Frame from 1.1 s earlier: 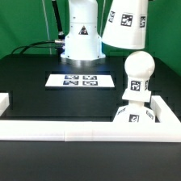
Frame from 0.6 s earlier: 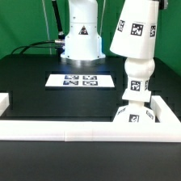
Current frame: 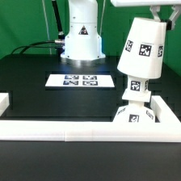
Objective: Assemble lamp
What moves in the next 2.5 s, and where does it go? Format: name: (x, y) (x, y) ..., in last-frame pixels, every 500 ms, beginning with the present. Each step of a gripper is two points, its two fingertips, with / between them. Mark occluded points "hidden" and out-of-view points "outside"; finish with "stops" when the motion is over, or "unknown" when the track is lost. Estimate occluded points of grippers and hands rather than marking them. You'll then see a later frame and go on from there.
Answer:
white lamp shade: (144, 49) (143, 59) (141, 67) (140, 78) stops
gripper: (163, 29)/(165, 29) (162, 42)/(164, 41) (159, 47)/(162, 47) (152, 47)/(168, 47) (141, 46)/(177, 45) (140, 42)/(177, 43)

